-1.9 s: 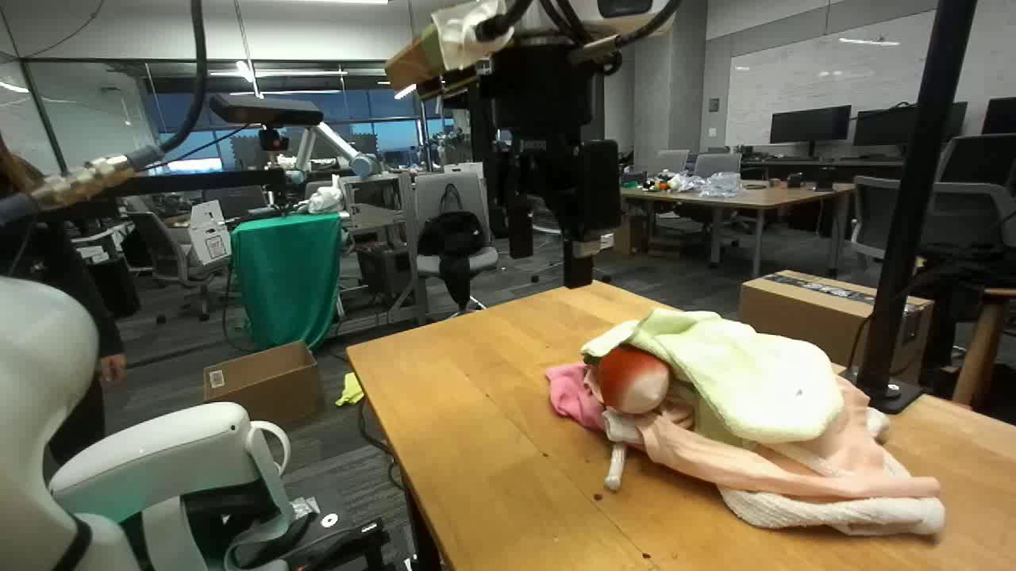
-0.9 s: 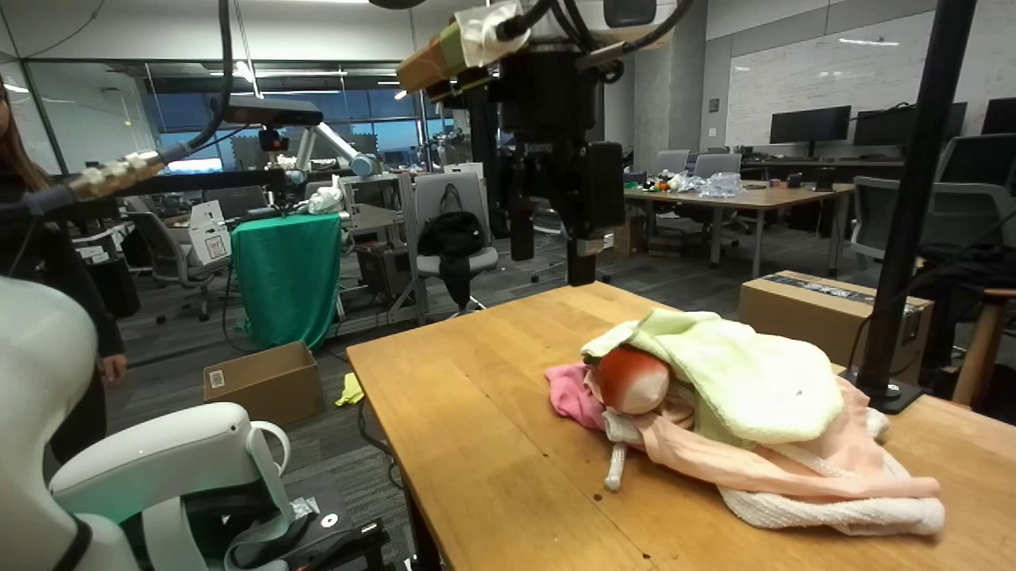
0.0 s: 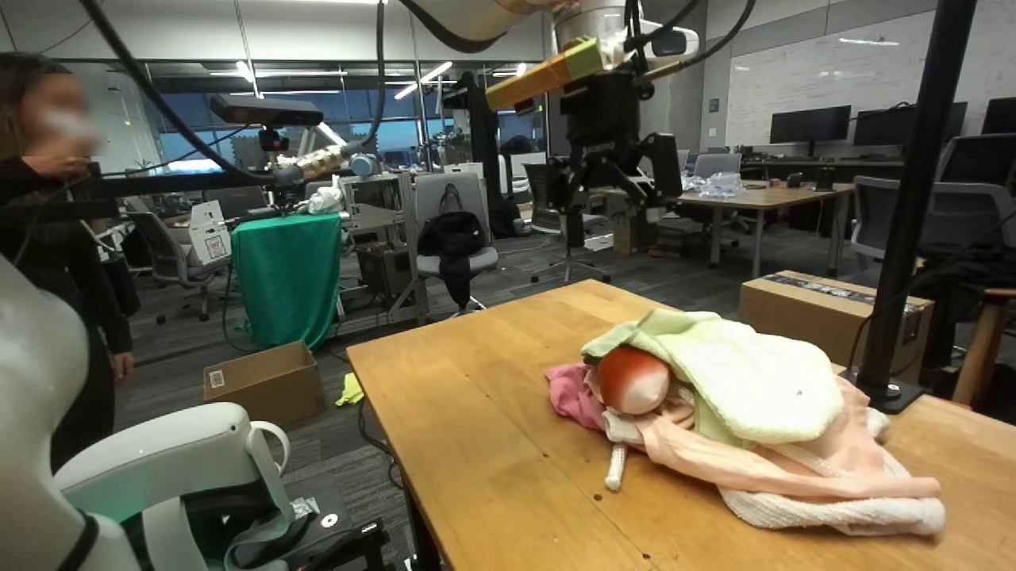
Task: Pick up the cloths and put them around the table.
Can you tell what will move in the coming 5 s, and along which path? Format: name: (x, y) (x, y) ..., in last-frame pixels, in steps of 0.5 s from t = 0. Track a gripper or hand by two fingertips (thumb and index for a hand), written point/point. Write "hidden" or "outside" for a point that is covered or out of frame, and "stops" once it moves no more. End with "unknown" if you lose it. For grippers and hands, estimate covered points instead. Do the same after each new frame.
light green towel: (730, 371) (730, 371) (730, 371) (730, 371) (730, 371) (732, 371) (733, 373) (737, 375) (745, 372) (763, 349) (814, 315)
hand on the left: (73, 147)/(91, 163) (89, 155)/(108, 165) (80, 168)/(98, 177) (75, 183)/(91, 191) (73, 192)/(89, 199) (73, 192)/(89, 199) (73, 205)/(90, 213) (73, 212)/(90, 220) (63, 182)/(79, 192) (32, 163)/(46, 174) (8, 154)/(21, 165)
gripper: (649, 247)/(582, 248) (686, 263)/(618, 273) (697, 290)/(628, 299) (695, 313)/(627, 318) (727, 328)/(655, 340) (756, 328)/(682, 348) (762, 330)/(693, 351) (748, 356)/(720, 364) (749, 356)/(743, 358) (797, 310)/(790, 313) (874, 225)/(866, 230)

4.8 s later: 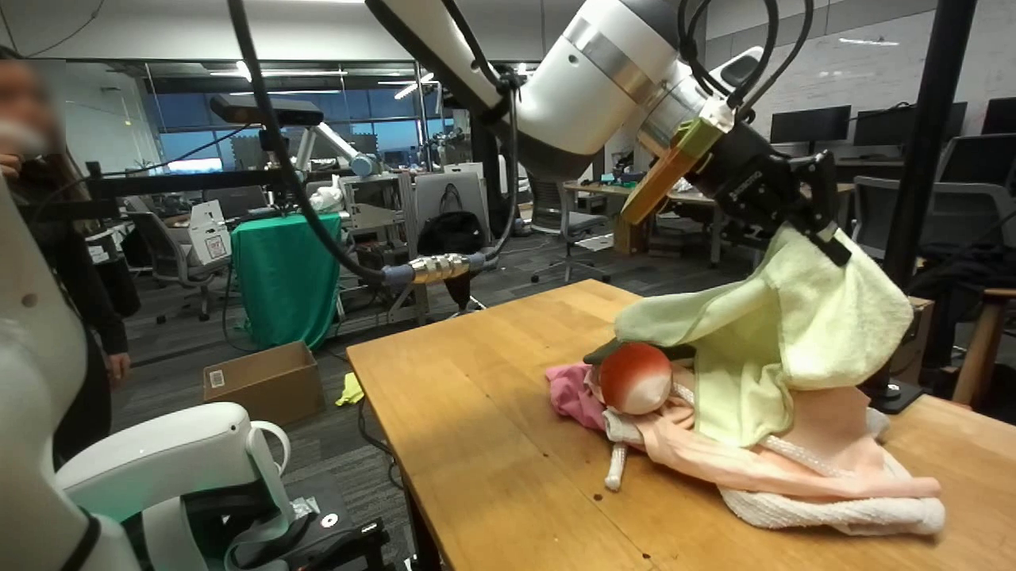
light green towel: (781, 327) (863, 298) (943, 266) hidden hidden hidden hidden hidden hidden hidden hidden
gripper: (845, 259)/(838, 263) (918, 176)/(910, 181) outside outside outside outside outside outside outside outside (1000, 222)/(894, 221)

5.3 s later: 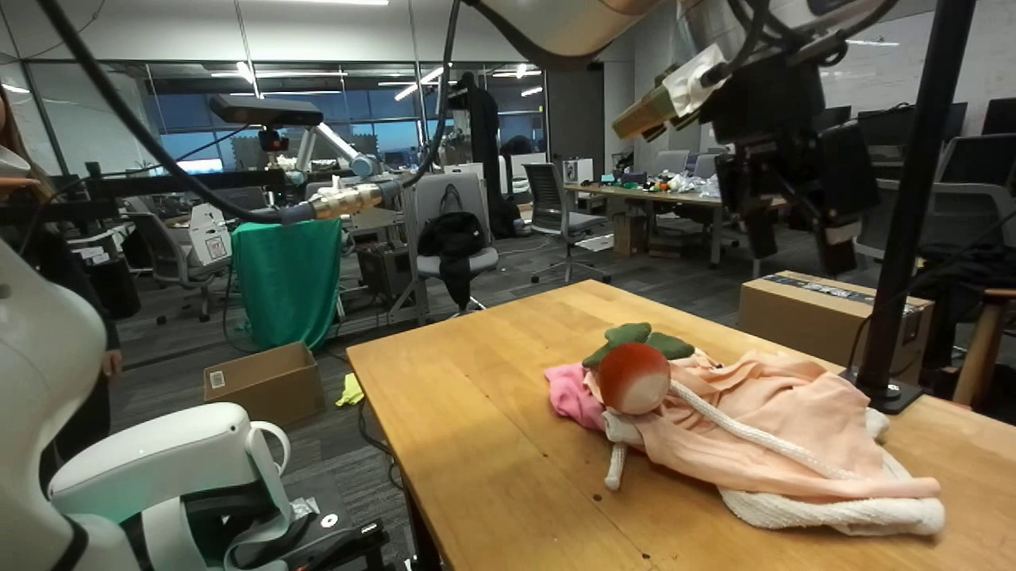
red and white plush radish: (635, 370) (635, 370) (635, 370) (637, 370) (639, 370) (641, 372) (640, 376) (635, 379) (638, 359) (640, 335) (617, 268)
hand on the left: (22, 173)/(40, 184) (28, 189)/(47, 199) (19, 194)/(40, 206) (29, 202)/(49, 214) (38, 210)/(58, 222) (50, 216)/(71, 225) (51, 216)/(71, 225) (51, 216)/(73, 225) (46, 178)/(71, 189) (42, 139)/(71, 151) (58, 124)/(86, 140)
gripper: (845, 270)/(772, 257) (742, 327)/(671, 302) (681, 362)/(607, 333) (660, 378)/(589, 351) (668, 372)/(597, 349) (674, 384)/(604, 361) (671, 394)/(608, 372) (654, 394)/(629, 385) (650, 389)/(636, 384) (653, 346)/(639, 342) (629, 274)/(614, 271)

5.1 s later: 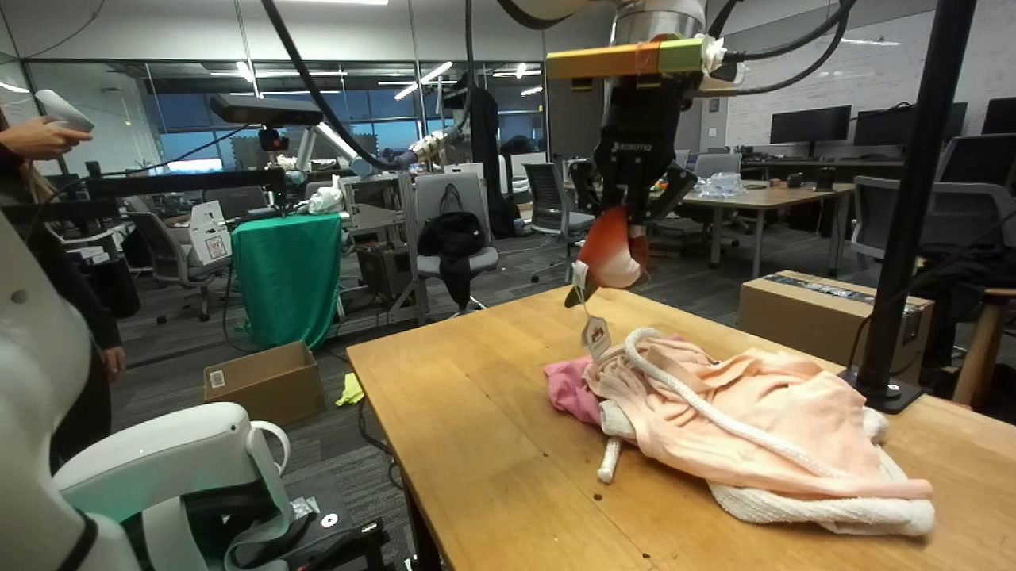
red and white plush radish: (611, 251) (606, 226) (594, 218) (588, 223) (592, 233) (594, 245) (581, 256) (590, 252) (599, 248) (598, 269) (593, 287)
hand on the left: (62, 121)/(91, 136) (91, 111)/(120, 127) (127, 110)/(155, 125) (157, 116)/(181, 127) outside outside outside outside outside outside outside
gripper: (624, 261)/(610, 258) (619, 236)/(605, 233) (606, 226)/(592, 224) (597, 229)/(585, 227) (603, 238)/(592, 237) (604, 247)/(594, 247) (586, 263)/(576, 262) (594, 258)/(585, 258) (607, 245)/(599, 245) (611, 269)/(604, 268) (599, 289)/(592, 288)

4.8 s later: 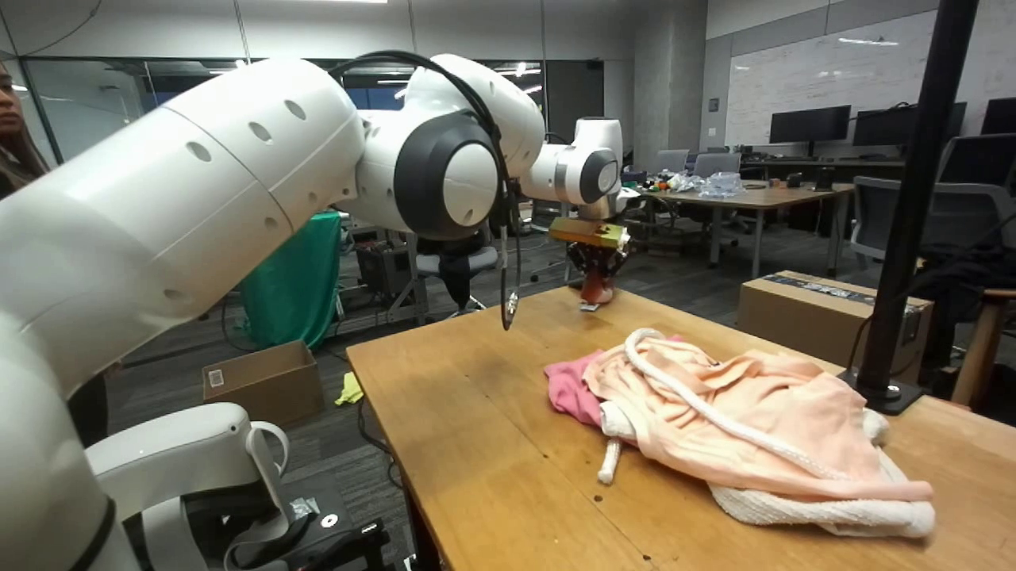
gripper: (602, 289)/(595, 288) (596, 291)/(585, 288) (597, 290)/(564, 283) (598, 270)/(558, 264) (627, 252)/(579, 250) (688, 276)/(629, 276) (784, 316)/(710, 323) (837, 361)/(752, 361) (789, 375)/(713, 356) (779, 396)/(706, 364) (774, 419)/(701, 384)

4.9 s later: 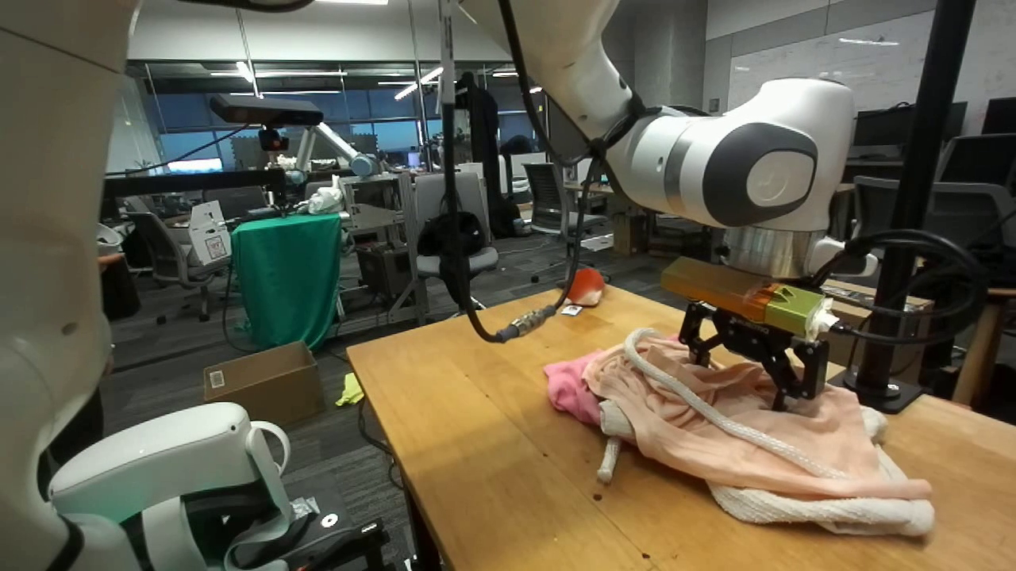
peach cloth: (751, 420) (751, 419) (751, 417) (757, 404) (842, 324) (906, 209) (897, 162) (736, 223) (633, 258) (550, 283) (481, 292)
white rope: (705, 409) (705, 409) (707, 408) (729, 398) (765, 376) (763, 423) stops
hand on the left: (108, 249)/(124, 255) outside outside outside outside outside outside outside (5, 90)/(25, 102) (23, 84)/(48, 97) (49, 72)/(78, 85)
gripper: (774, 419)/(702, 384) (760, 416)/(712, 392) (744, 395)/(735, 390) (770, 364)/(761, 360) (855, 254)/(844, 253) (920, 104)/(907, 108) (895, 61)/(883, 66) (746, 141)/(737, 142) (636, 178)/(628, 178) (547, 212)/(540, 211) (481, 228)/(474, 227)

